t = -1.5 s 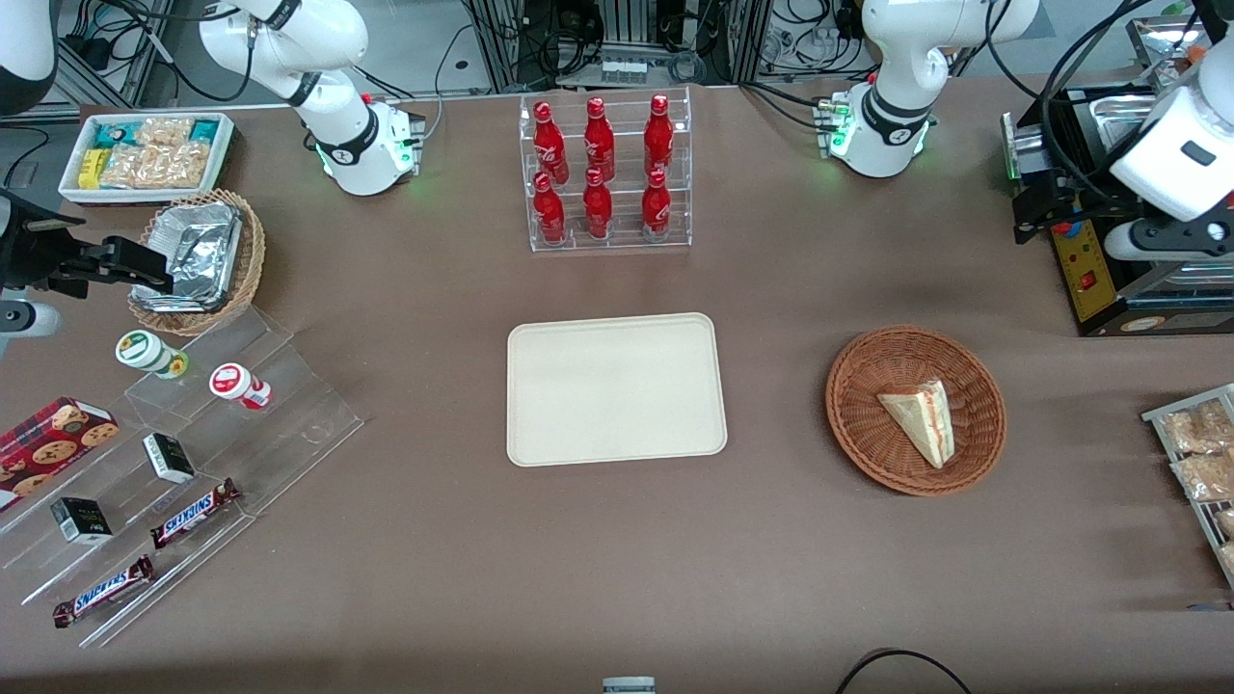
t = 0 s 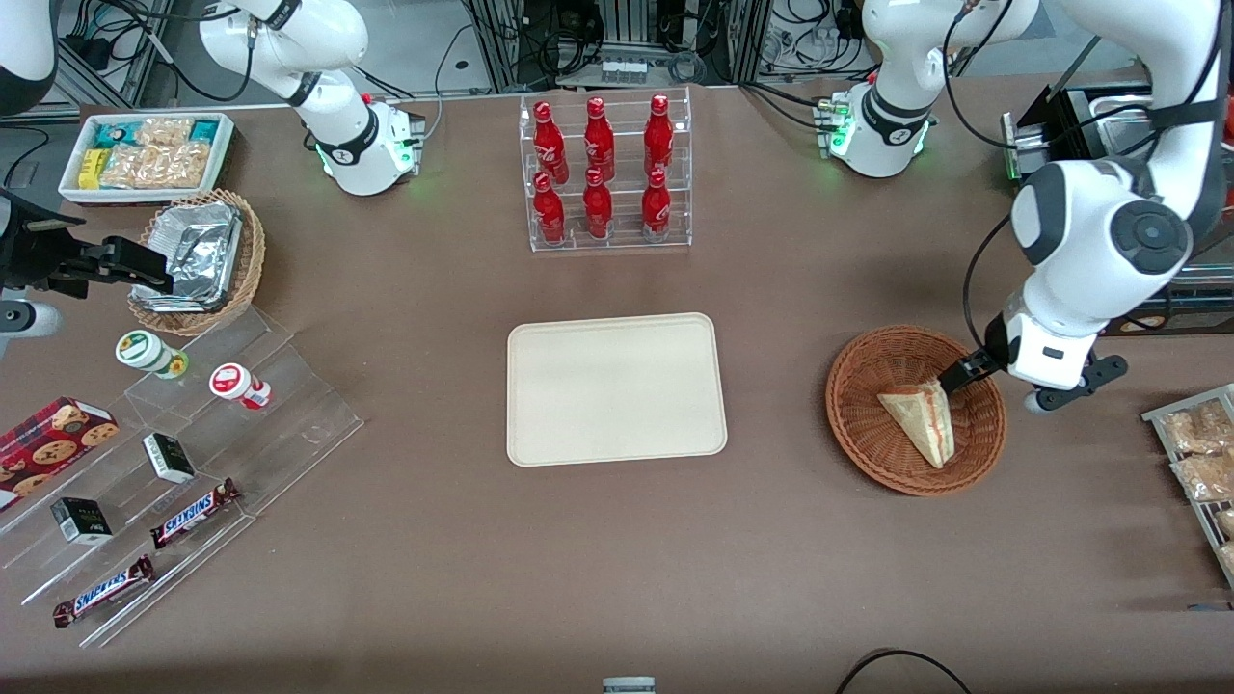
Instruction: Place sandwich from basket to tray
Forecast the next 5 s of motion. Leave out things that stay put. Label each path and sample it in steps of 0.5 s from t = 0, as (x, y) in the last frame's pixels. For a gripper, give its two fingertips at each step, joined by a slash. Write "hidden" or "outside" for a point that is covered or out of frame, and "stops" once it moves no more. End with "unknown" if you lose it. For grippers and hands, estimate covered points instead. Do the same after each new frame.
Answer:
triangular sandwich: (922, 418) (922, 418) (922, 418) (922, 418) (927, 425) (926, 416) (828, 391) (709, 379) (635, 377) (612, 376) (608, 377)
gripper: (947, 389)/(996, 365) (928, 402)/(970, 374) (918, 409)/(959, 381) (911, 408)/(945, 385) (923, 408)/(936, 401) (944, 396)/(952, 392) (833, 359)/(843, 357) (703, 338)/(712, 338) (631, 336)/(639, 336) (604, 352)/(611, 351) (599, 353)/(617, 352)

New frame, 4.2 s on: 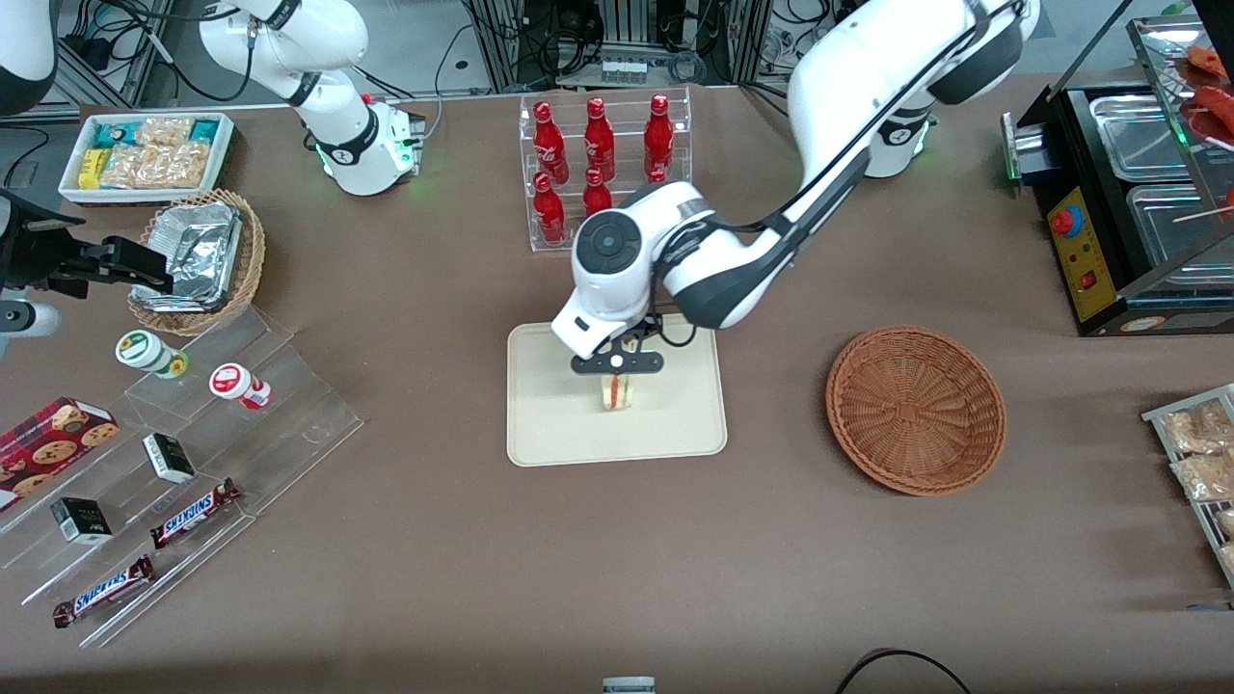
gripper: (616, 342)/(624, 341) (605, 354)/(612, 353) (589, 355)/(622, 353) (579, 362)/(636, 353) (703, 362)/(767, 337) (829, 346)/(897, 323) (944, 342)/(1017, 324) (1021, 334)/(1100, 324) (1041, 332)/(1123, 326) (1036, 327)/(1116, 323) (1053, 290)/(1138, 287)

